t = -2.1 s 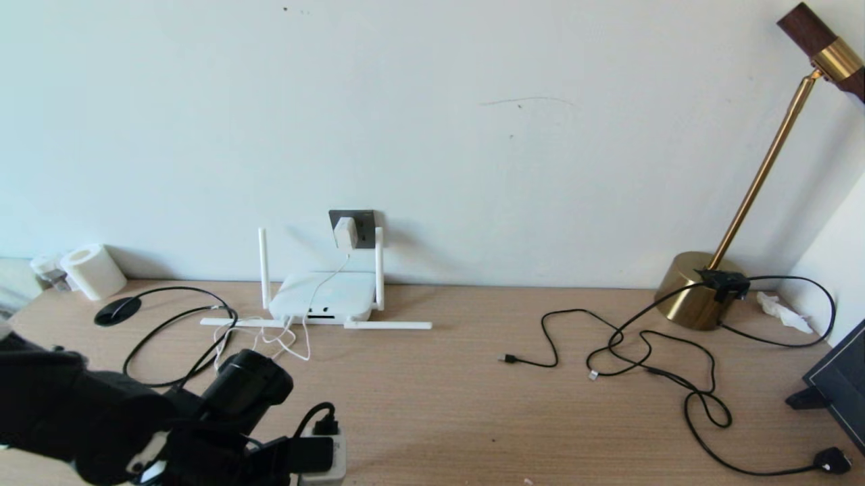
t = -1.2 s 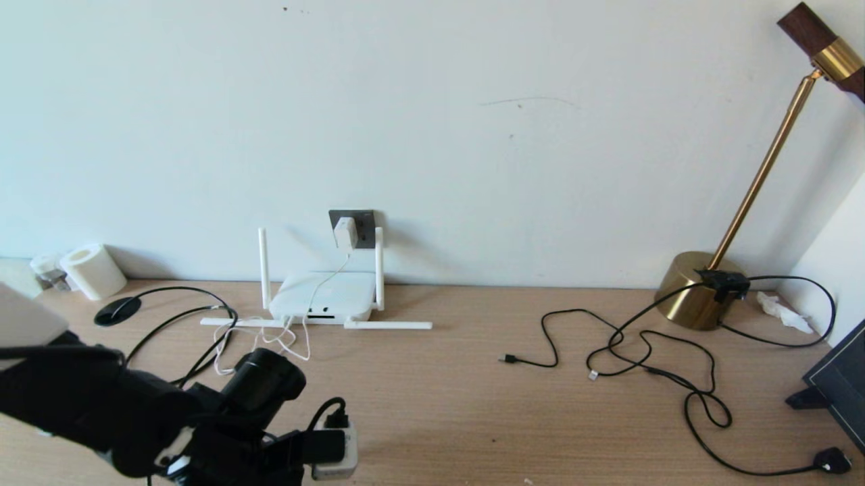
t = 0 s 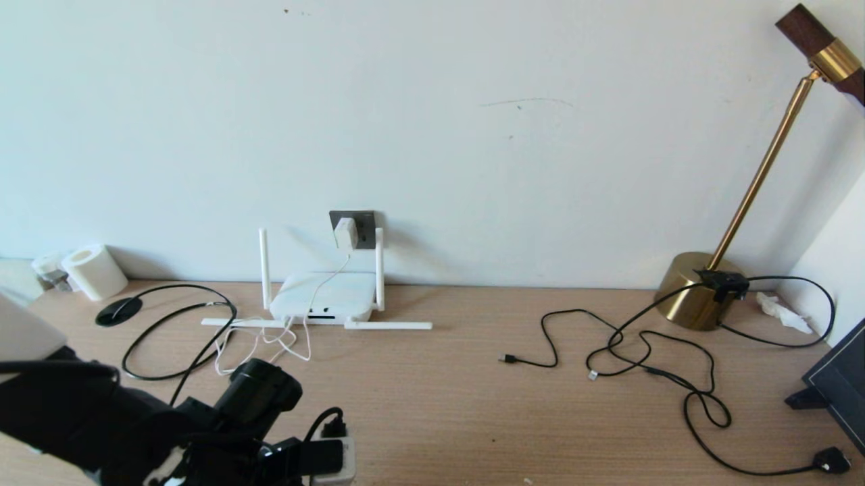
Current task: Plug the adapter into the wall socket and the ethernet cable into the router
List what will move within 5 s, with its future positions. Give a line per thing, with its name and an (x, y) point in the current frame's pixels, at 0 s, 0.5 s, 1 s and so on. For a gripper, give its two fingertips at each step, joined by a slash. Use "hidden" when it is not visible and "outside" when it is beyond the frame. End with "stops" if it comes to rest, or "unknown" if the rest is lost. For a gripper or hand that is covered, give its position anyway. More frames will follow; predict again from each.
black ethernet cable: (182, 348) (199, 337) (211, 315) (214, 293) (218, 295) (235, 302) (268, 308) (305, 312) (330, 313) (341, 314) (347, 316)
robot's left gripper: outside (327, 452)/(327, 455) (352, 278)/(353, 280) (345, 215)/(346, 217) (367, 239)/(367, 242) (424, 238)/(424, 242) (481, 260)/(482, 264) (533, 269)/(533, 272) (561, 272)/(562, 276) (575, 268)/(575, 272) (587, 280)/(587, 284)
robot's right gripper: outside outside outside outside outside (703, 297)/(702, 297) (636, 274)/(634, 283) (634, 262)/(629, 277) (624, 274)/(619, 289) (613, 286)/(606, 298) (609, 290)/(604, 301)

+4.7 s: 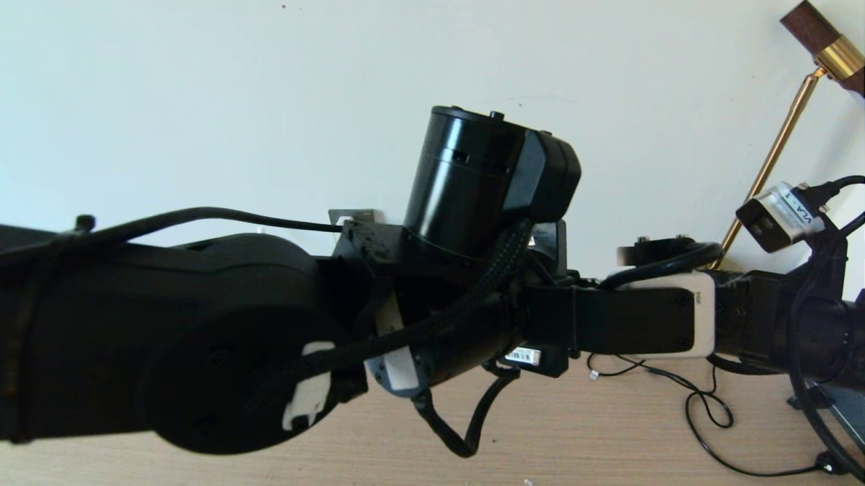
black ethernet cable: (345, 315) (348, 317) (349, 318) (351, 320) (354, 321) (320, 316) (286, 312) (272, 301) (270, 299) stops
robot's left gripper: (579, 273)/(579, 276) (588, 282)/(588, 286) (591, 287)/(591, 291) (598, 294)/(598, 298) (600, 276)/(599, 323) (520, 273)/(516, 359) (486, 225)/(492, 333) (523, 182)/(528, 309) (491, 171)/(498, 294) (493, 166)/(498, 287) (516, 158)/(517, 283)
robot's right gripper: (611, 286)/(605, 297) (609, 292)/(604, 303) (609, 293)/(607, 297) (608, 297)/(608, 297) (609, 305)/(608, 306) (609, 269)/(607, 275) (555, 258)/(554, 266) (528, 236)/(527, 244) (524, 227)/(523, 237) (524, 223)/(522, 232) (524, 218)/(522, 228)

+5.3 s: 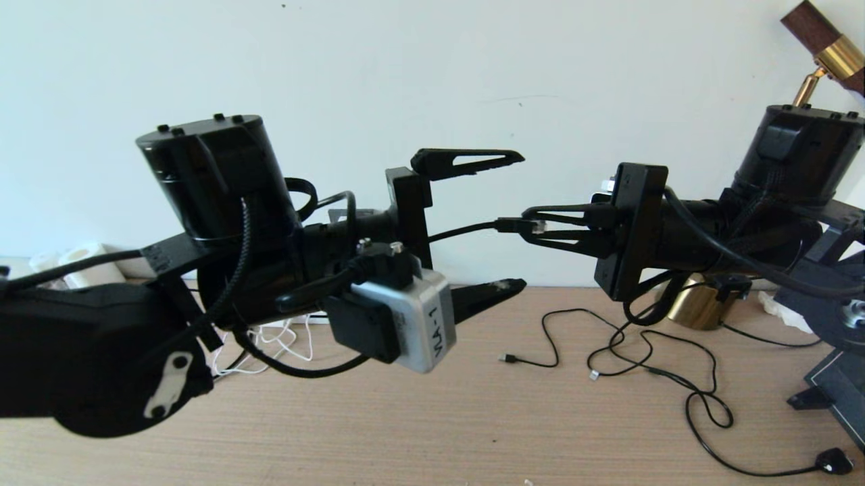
black ethernet cable: (270, 294) (270, 296) (270, 296) (270, 297) (271, 297) (273, 298) (274, 300) (274, 300) (274, 300) (274, 304) (251, 301)
robot's left gripper: (518, 159)/(518, 283) (517, 199)/(517, 264) (518, 237)/(518, 242) (517, 233)/(517, 244) (511, 194)/(511, 275) (508, 176)/(510, 284) (508, 197)/(509, 272) (508, 236)/(508, 243) (509, 236)/(509, 242) (508, 247)/(508, 253) (451, 222)/(453, 228)
robot's right gripper: (524, 219)/(522, 228) (522, 221)/(520, 231) (517, 224)/(516, 234) (517, 224)/(516, 234) (519, 223)/(518, 233) (525, 227)/(524, 237) (527, 228)/(526, 239) (528, 227)/(527, 238) (528, 227)/(527, 238) (530, 202)/(522, 262) (562, 179)/(546, 257)

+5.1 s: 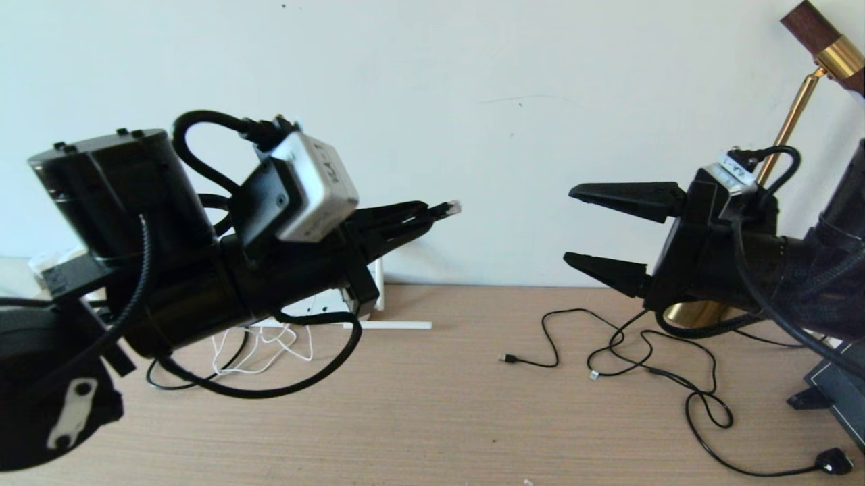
black ethernet cable: (243, 300) (236, 324) (228, 348) (224, 364) (226, 364) (227, 364) (227, 364) (225, 364) (224, 364) (223, 360) (222, 356)
robot's left gripper: (424, 212)/(426, 217) (335, 243)/(338, 243) (287, 307)/(290, 307) (302, 321)/(305, 321) (311, 330)/(314, 330) (312, 338)/(315, 338) (317, 339)/(320, 338) (319, 337)/(322, 337) (315, 345)/(318, 345) (313, 335)/(316, 335) (313, 332)/(316, 331)
robot's right gripper: (573, 191)/(566, 256) (690, 272)/(712, 277) outside outside outside outside outside stops

